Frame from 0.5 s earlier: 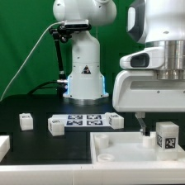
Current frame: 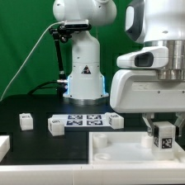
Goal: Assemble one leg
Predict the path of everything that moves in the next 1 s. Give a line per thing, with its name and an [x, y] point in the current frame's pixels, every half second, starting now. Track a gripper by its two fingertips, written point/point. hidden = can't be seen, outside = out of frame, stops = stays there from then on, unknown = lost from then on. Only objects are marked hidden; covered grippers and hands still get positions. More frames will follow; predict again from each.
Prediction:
white table leg with tags: [164, 141] [162, 141] [156, 141]
white square tabletop: [135, 149] [134, 149] [127, 148]
gripper: [156, 136]/[174, 135] [157, 136]/[173, 137] [145, 134]/[160, 137]

